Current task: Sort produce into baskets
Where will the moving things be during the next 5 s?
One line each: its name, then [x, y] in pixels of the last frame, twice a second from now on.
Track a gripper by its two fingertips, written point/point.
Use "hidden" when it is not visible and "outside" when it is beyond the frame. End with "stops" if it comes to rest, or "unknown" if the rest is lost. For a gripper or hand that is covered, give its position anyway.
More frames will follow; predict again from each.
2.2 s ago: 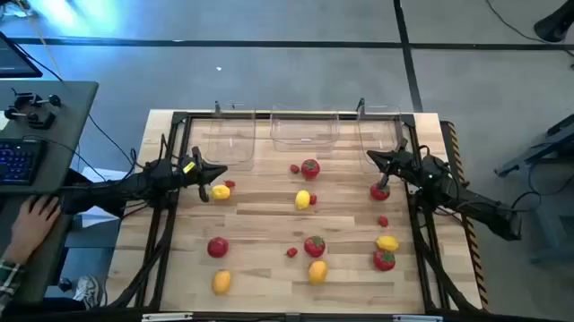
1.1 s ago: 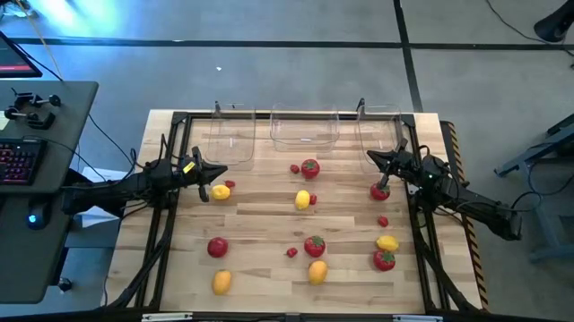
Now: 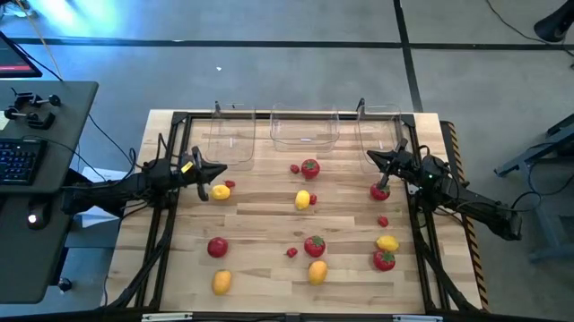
robot's left gripper: [227, 167]/[227, 167] [231, 176]/[231, 176] [244, 175]/[244, 175] [263, 168]/[263, 168] [280, 168]/[280, 168] [292, 163]/[292, 166] [298, 196]/[298, 197] [295, 199]/[295, 200] [296, 186]/[296, 186] [307, 195]/[307, 195] [316, 194]/[315, 198]

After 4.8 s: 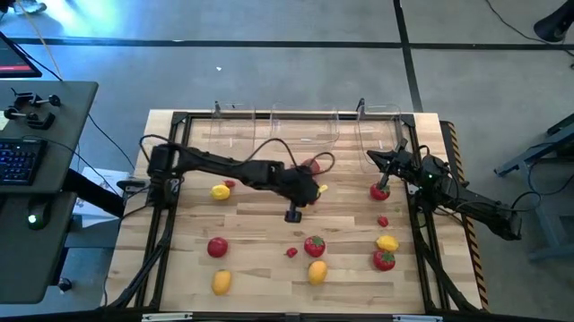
robot's left gripper: [314, 200]/[314, 202] [318, 189]/[316, 198] [318, 185]/[316, 196] [317, 190]/[315, 203] [313, 191]/[310, 204] [311, 188]/[307, 201] [314, 189]/[312, 202] [317, 193]/[312, 206] [318, 192]/[314, 204] [318, 197]/[315, 205] [327, 194]/[324, 201]

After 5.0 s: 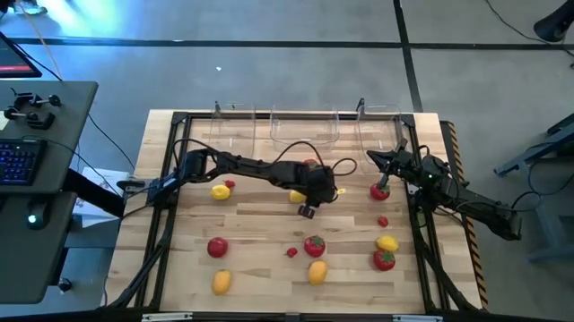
small red strawberry: [317, 203] [335, 185] [347, 174] [346, 170] [331, 167] [321, 159] [322, 157] [323, 161] [323, 162] [338, 151] [365, 129]
robot's left gripper: [327, 194]/[324, 201] [340, 180]/[339, 188] [351, 169]/[351, 177] [350, 168]/[350, 174] [333, 165]/[332, 171] [325, 157]/[325, 161] [326, 154]/[326, 158] [327, 159]/[326, 163] [327, 161]/[326, 166] [325, 150]/[324, 162] [320, 147]/[318, 160]
robot's right gripper: [367, 152]/[367, 152] [367, 152]/[367, 152] [367, 152]/[367, 152] [367, 152]/[367, 152] [362, 160]/[362, 160] [352, 170]/[352, 168] [332, 171]/[337, 157] [315, 169]/[321, 154] [315, 163]/[318, 158] [327, 148]/[331, 144] [361, 124]/[365, 122]

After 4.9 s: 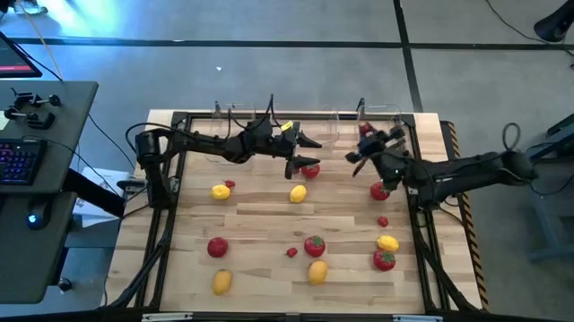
small red strawberry: [365, 129] hidden hidden hidden hidden hidden hidden hidden [379, 140] stops
robot's left gripper: [322, 147]/[320, 160] [317, 149]/[315, 163] [316, 147]/[314, 161] [315, 149]/[313, 163] [315, 149]/[313, 163] [315, 149]/[313, 163] [313, 150]/[312, 163] [291, 164]/[291, 169] [270, 189]/[270, 190] [267, 204]/[267, 204] [248, 226]/[248, 226]
robot's right gripper: [361, 124]/[366, 121] [370, 130]/[372, 128] [374, 134]/[376, 133] [374, 137]/[379, 135] [375, 135]/[384, 131] [377, 127]/[387, 123] [367, 128]/[372, 124] [344, 140]/[344, 140] [329, 156]/[329, 156] stops

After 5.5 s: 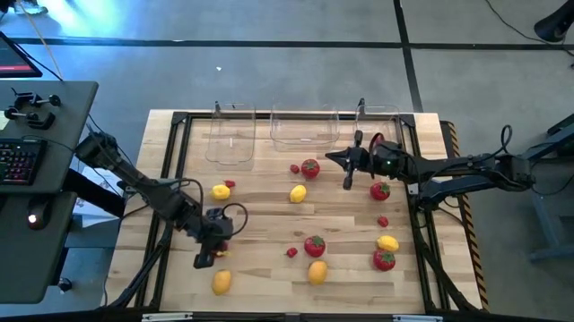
yellow-orange mango: [222, 282] [222, 282] [222, 282] hidden hidden hidden hidden hidden [203, 273] [225, 245] [252, 209]
robot's left gripper: [224, 249]/[224, 249] [223, 255]/[222, 262] [227, 269]/[223, 278] [222, 272]/[222, 284] [222, 284]/[230, 296] [216, 279]/[224, 291] [211, 265]/[218, 279] [203, 267]/[211, 282] [199, 269]/[204, 284] [208, 259]/[210, 271] [258, 196]/[260, 208]

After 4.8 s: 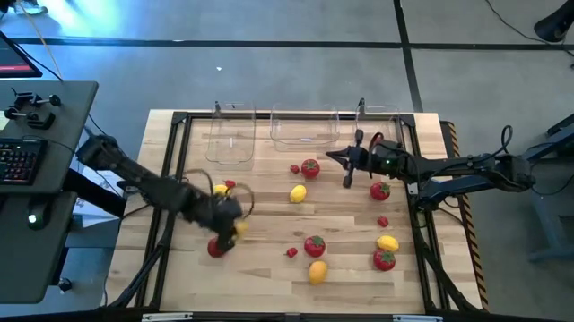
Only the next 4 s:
yellow-orange mango: [238, 229] [274, 179] [285, 161] [288, 163] [292, 162] [294, 156] [296, 149] [299, 133] [303, 117]
robot's left gripper: [237, 220]/[240, 232] [278, 173]/[278, 185] [289, 156]/[288, 168] [291, 157]/[290, 169] [297, 157]/[295, 170] [296, 149]/[296, 163] [288, 136]/[291, 153] [278, 136]/[282, 152] [271, 130]/[276, 144]
robot's right gripper: [326, 154]/[326, 154] [322, 163]/[323, 158] [306, 172]/[308, 159] [291, 180]/[293, 162] [290, 172]/[293, 156] [292, 164]/[294, 151] [294, 157]/[297, 145] [300, 141]/[306, 130] [303, 121]/[309, 112]

